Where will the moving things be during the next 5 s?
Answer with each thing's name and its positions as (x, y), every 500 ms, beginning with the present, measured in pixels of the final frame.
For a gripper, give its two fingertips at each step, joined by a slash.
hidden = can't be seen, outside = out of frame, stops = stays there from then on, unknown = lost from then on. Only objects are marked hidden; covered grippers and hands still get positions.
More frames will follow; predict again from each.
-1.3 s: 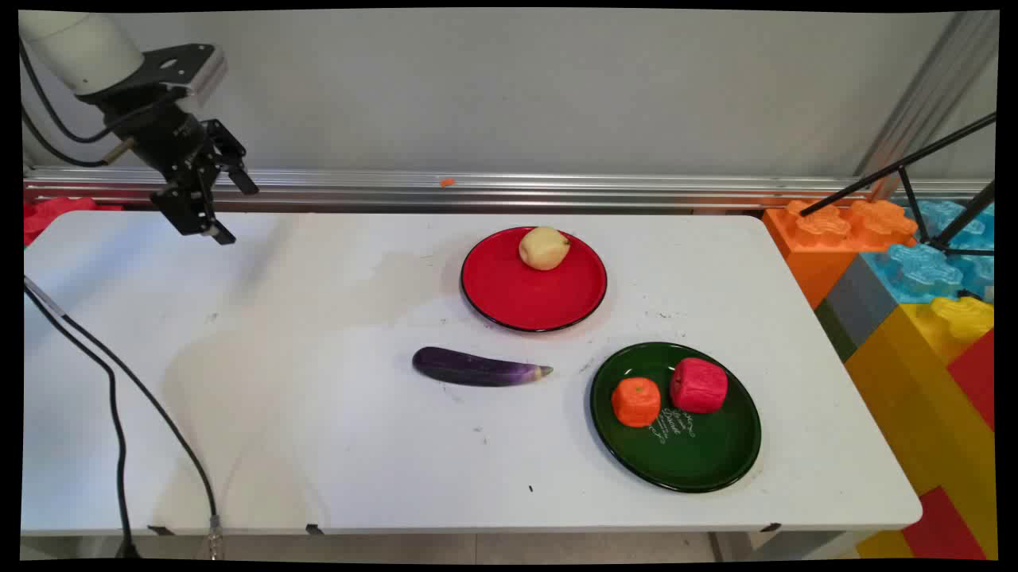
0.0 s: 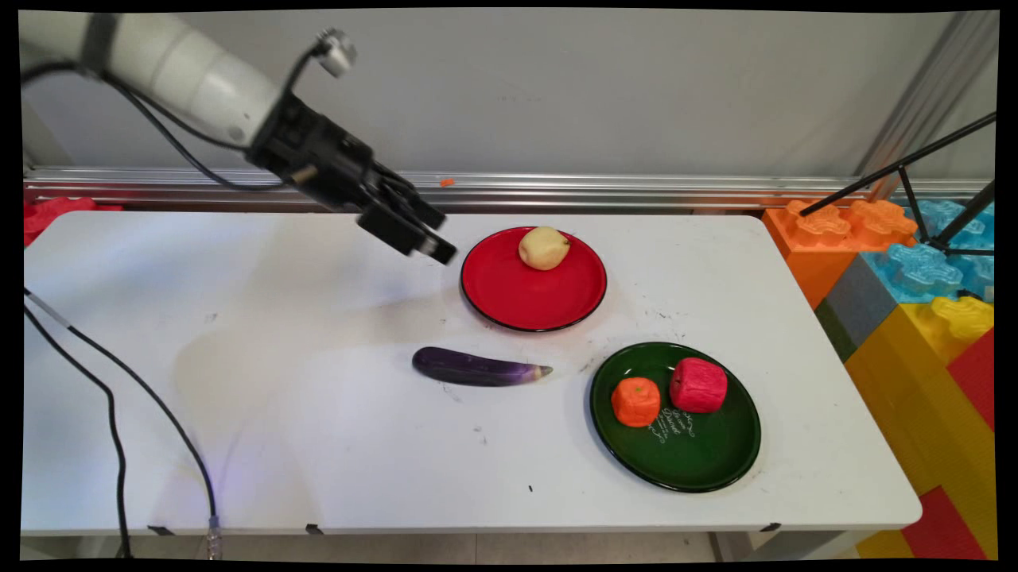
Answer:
orange toy fruit: (636, 402) (636, 402) (636, 402) (636, 402) (636, 402) (636, 402) (636, 402) (636, 400) (643, 390) (651, 370) (629, 356)
black two-finger gripper: (452, 257)/(441, 221) (517, 306)/(502, 264) (579, 351)/(558, 305) (612, 386)/(595, 333) (636, 409)/(622, 359) (650, 421)/(638, 373) (652, 422)/(642, 374) (651, 416)/(643, 378) (657, 402)/(651, 377) (670, 379)/(662, 356) (648, 365)/(641, 340)

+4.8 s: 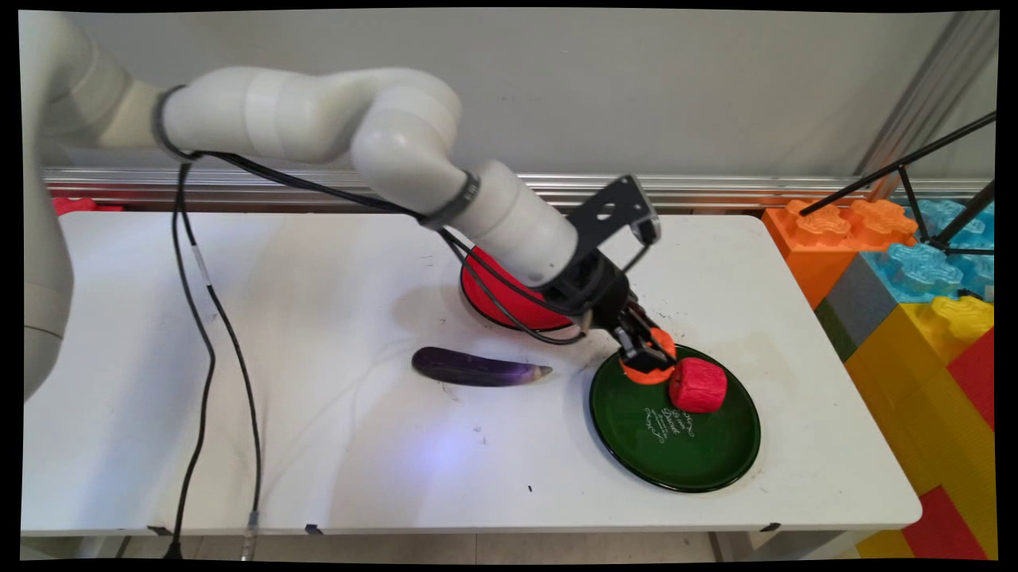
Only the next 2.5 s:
orange toy fruit: (647, 356) (601, 357) (544, 382) (500, 406) (487, 419) (482, 424)
black two-finger gripper: (668, 364)/(659, 342) (617, 367)/(614, 339) (558, 395)/(559, 363) (513, 421)/(516, 387) (499, 434)/(503, 400) (493, 439)/(498, 405)

